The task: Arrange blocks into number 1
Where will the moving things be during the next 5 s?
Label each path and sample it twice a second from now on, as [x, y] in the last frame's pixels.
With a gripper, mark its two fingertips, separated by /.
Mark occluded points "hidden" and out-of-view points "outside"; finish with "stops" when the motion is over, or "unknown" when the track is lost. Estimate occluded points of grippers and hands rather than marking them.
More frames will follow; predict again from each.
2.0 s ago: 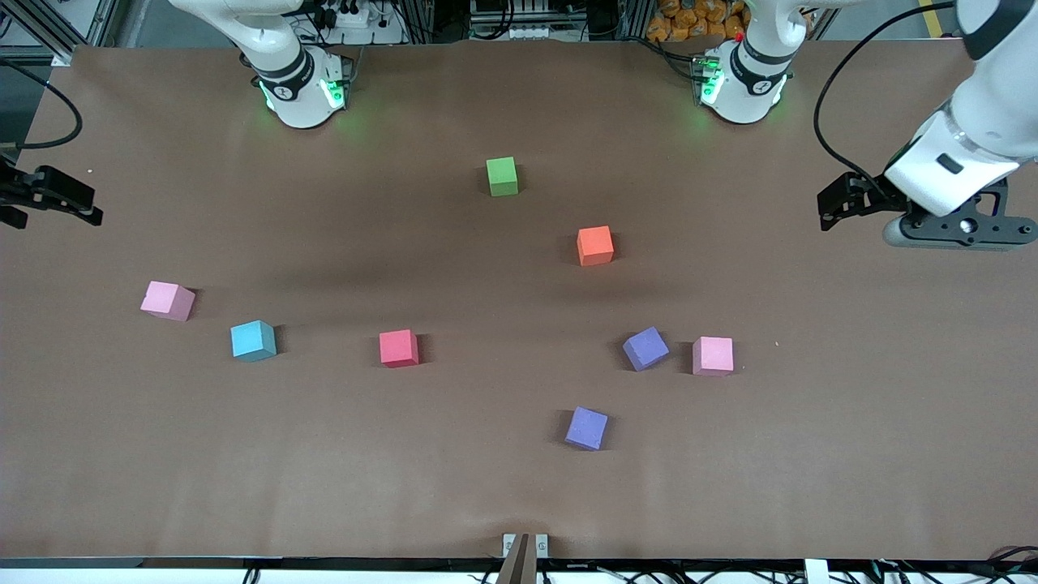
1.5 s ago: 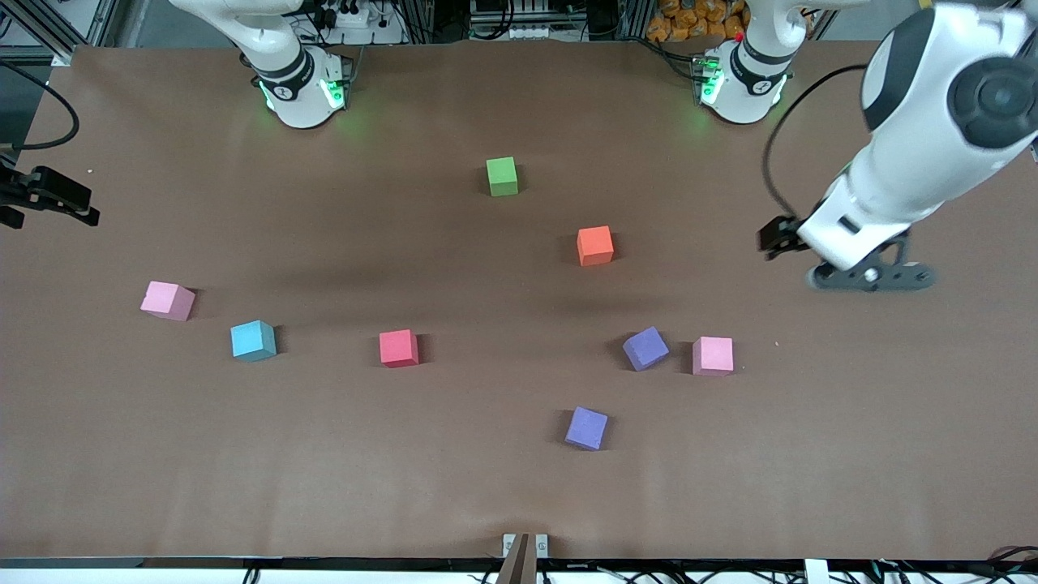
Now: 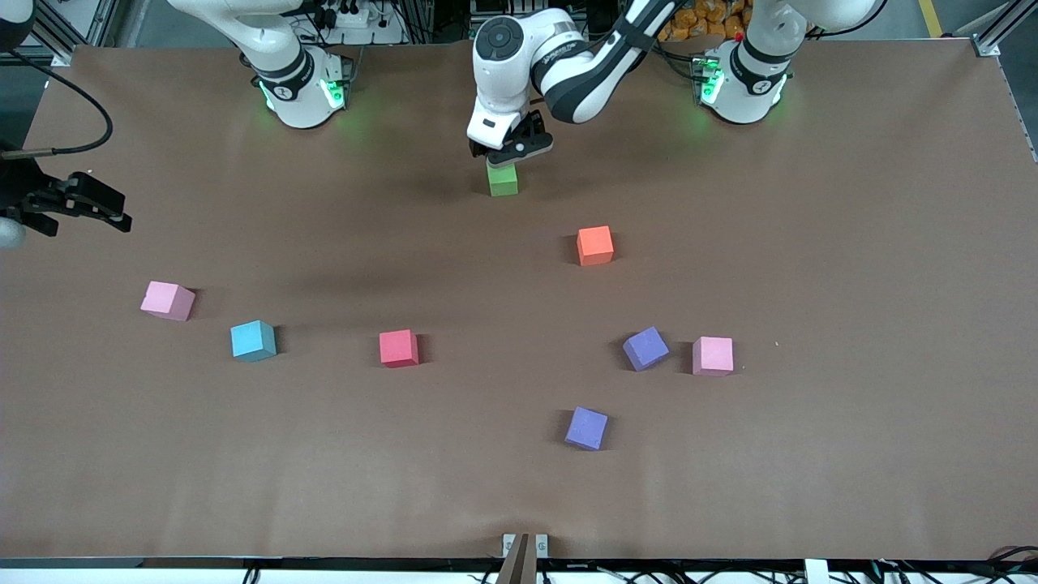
green cube: [503, 177] [503, 177] [501, 178] [501, 179] [501, 189] [497, 220] [491, 229] stops
robot's left gripper: [487, 158]/[526, 145] [488, 172]/[525, 160] [483, 178]/[520, 166] [483, 181]/[516, 171] [486, 186]/[510, 180] [478, 225]/[502, 225] [476, 229]/[500, 231] [471, 228]/[512, 230] [522, 259]/[565, 252] [557, 250]/[599, 243] [581, 253]/[622, 245]
robot's right gripper: [61, 230]/[128, 226] [60, 231]/[128, 227] [61, 231]/[128, 227] [86, 238]/[149, 234] [56, 228]/[124, 224] [60, 225]/[127, 222] [63, 224]/[130, 221] [70, 227]/[135, 224] [66, 229]/[133, 225] [106, 244]/[169, 238] [144, 251]/[202, 245]

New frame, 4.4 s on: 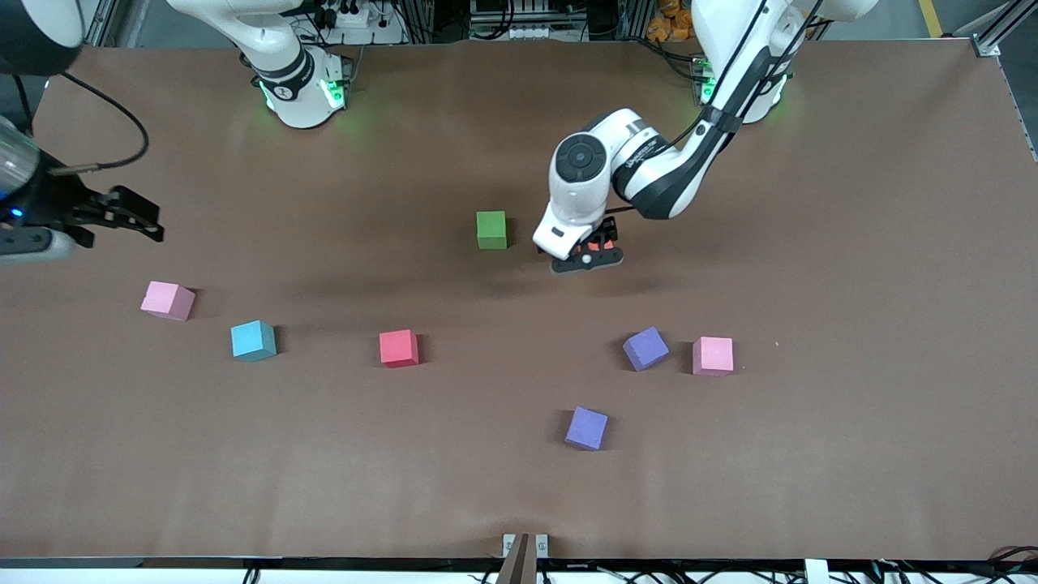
orange cube: [595, 245] [595, 245] [595, 245] [595, 245] [595, 245] [591, 240] [549, 196] [506, 160] [495, 181] [495, 189] [496, 198]
red cube: [399, 347] [399, 347] [399, 347] [399, 347] [399, 347] [399, 347] [400, 348] [400, 349] [385, 352] [343, 350] [326, 346]
robot's left gripper: [554, 253]/[596, 245] [579, 252]/[620, 244] [578, 251]/[619, 244] [573, 246]/[614, 239] [574, 246]/[614, 239] [577, 244]/[604, 239] [533, 199]/[560, 197] [491, 154]/[517, 153] [479, 183]/[505, 181] [480, 189]/[506, 188] [482, 199]/[508, 197]
robot's right gripper: [98, 242]/[161, 236] [138, 250]/[196, 243] [235, 285]/[289, 280] [327, 333]/[375, 331] [354, 345]/[399, 343] [368, 350]/[411, 349] [375, 353]/[418, 352] [385, 358]/[414, 356] [367, 363]/[395, 359] [323, 360]/[354, 357] [296, 358]/[328, 356]

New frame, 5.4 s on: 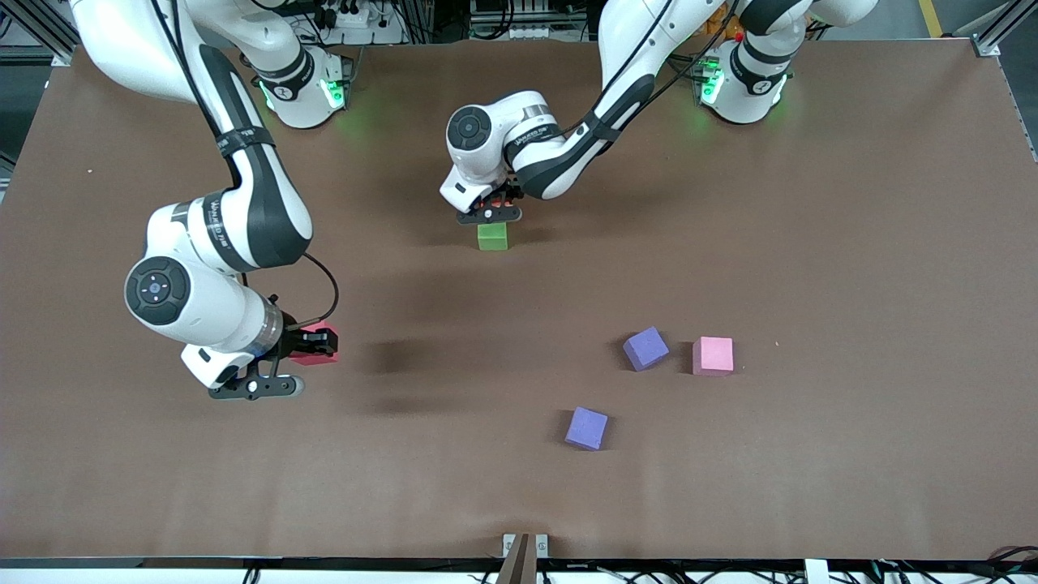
red cube: [313, 344] [327, 337] [347, 327] [386, 312] [427, 298] [474, 276] [490, 268] stops
robot's left gripper: [481, 202]/[506, 200] [473, 206]/[512, 203] [471, 201]/[512, 198] [517, 258]/[560, 248] [616, 327]/[660, 311] [641, 341]/[681, 317] [639, 360]/[674, 333] [637, 368]/[670, 341] [630, 367]/[663, 340] [627, 358]/[651, 341] [634, 348]/[656, 335]
robot's right gripper: [297, 353]/[329, 351] [310, 347]/[342, 344] [330, 336]/[362, 332] [363, 330]/[393, 324] [412, 307]/[442, 302] [458, 288]/[486, 283] [473, 285]/[500, 281] [481, 275]/[508, 272] [479, 270]/[506, 267] [481, 268]/[507, 266] [469, 272]/[509, 270]

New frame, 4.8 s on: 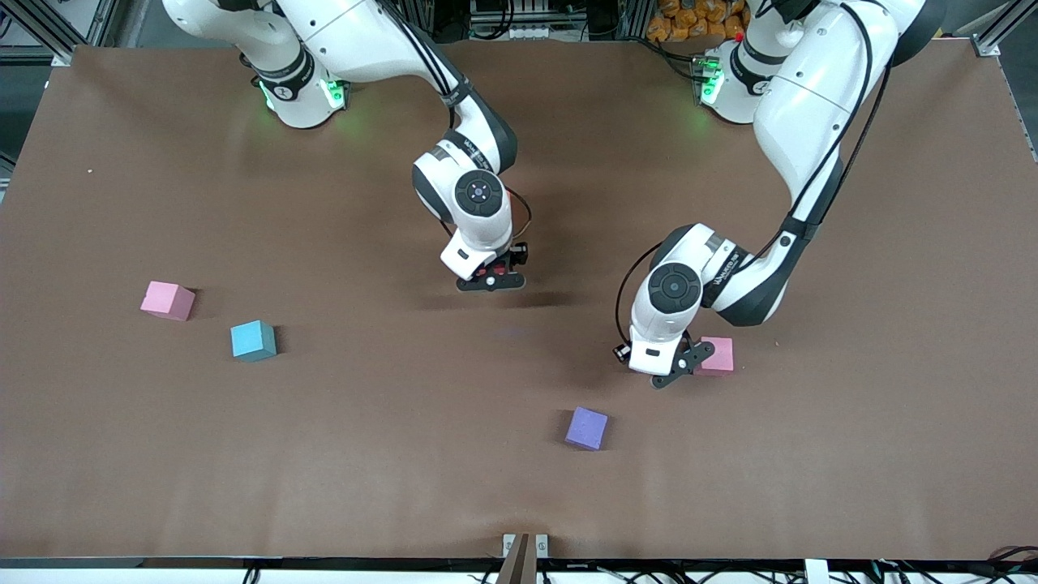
purple cube: hidden hidden [548, 190] [503, 142] [496, 167] [495, 174] [495, 180] [495, 188] stops
light blue cube: [253, 341] [253, 341] [253, 341] [253, 341] [253, 341] [253, 341] [252, 341] [249, 342] [271, 346] [294, 349] [324, 350]
robot's left gripper: [630, 357]/[652, 342] [615, 306]/[638, 296] [537, 193]/[560, 187] [489, 138]/[511, 137] [481, 164]/[504, 162] [482, 174]/[504, 173] [484, 180]/[507, 179] [479, 188]/[509, 186] [475, 178]/[514, 175] [489, 202]/[534, 194] [600, 299]/[650, 284]
robot's right gripper: [478, 268]/[508, 266] [447, 281]/[491, 280] [319, 313]/[368, 314] [217, 339]/[264, 331] [213, 348]/[256, 336] [223, 349]/[265, 337] [230, 350]/[268, 338] [235, 349]/[258, 341] [220, 357]/[246, 349] [258, 361]/[286, 355] [309, 352]/[337, 351]

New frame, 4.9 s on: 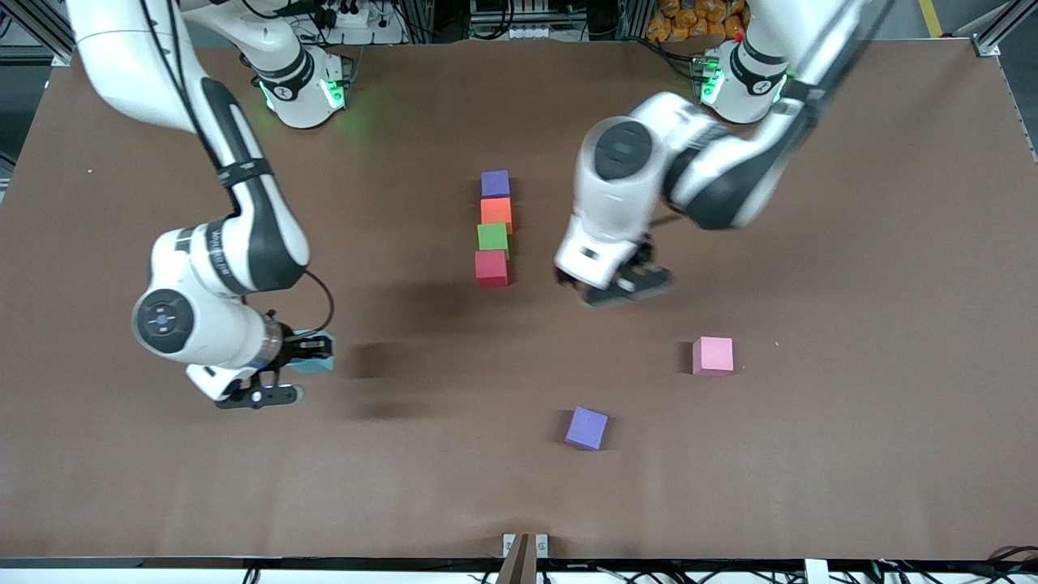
light blue cube: [311, 352] [372, 343] [433, 333] [464, 326] [480, 319] [484, 311] [489, 303] stops
robot's left gripper: [573, 284]/[623, 270] [707, 335]/[757, 314] [746, 307]/[801, 291] [792, 277]/[852, 271] [848, 227]/[917, 221] [866, 223]/[937, 216] [886, 221]/[959, 217] [886, 219]/[957, 218] [873, 217]/[943, 218] [865, 218]/[935, 219] [864, 218]/[934, 220]
robot's right gripper: [295, 356]/[323, 353] [363, 337]/[390, 338] [419, 330]/[445, 334] [447, 331]/[472, 335] [466, 318]/[492, 320] [468, 316]/[493, 317] [473, 308]/[498, 307] [477, 304]/[502, 303] [479, 300]/[503, 299] [475, 300]/[506, 298] [447, 315]/[492, 311]

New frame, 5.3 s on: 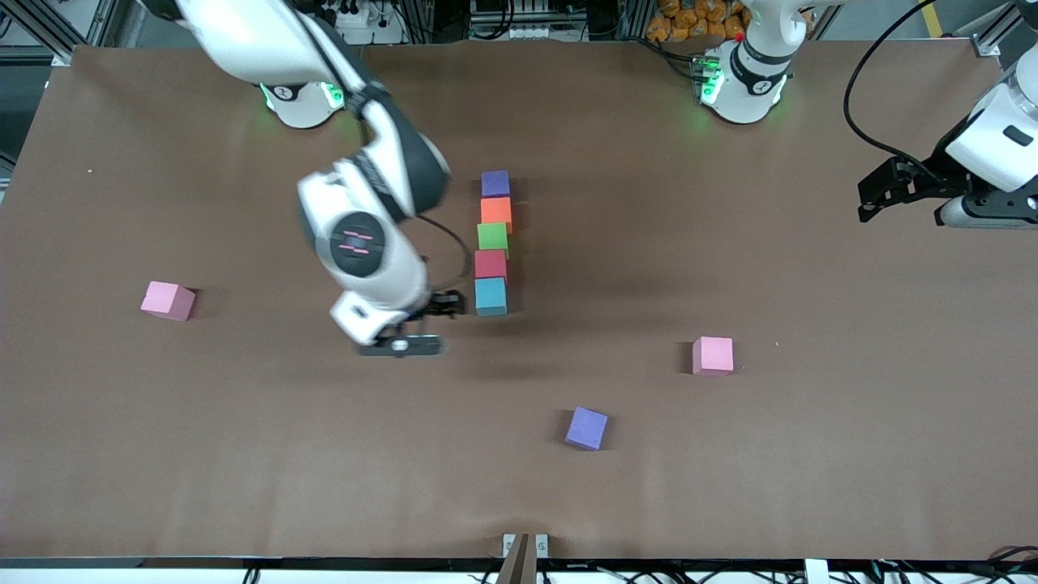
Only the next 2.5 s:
robot's right gripper: [402, 315]/[451, 313] [234, 306]/[289, 317] [119, 299]/[176, 307] [8, 252]/[73, 259] [18, 207]/[84, 213] [46, 208]/[108, 213]

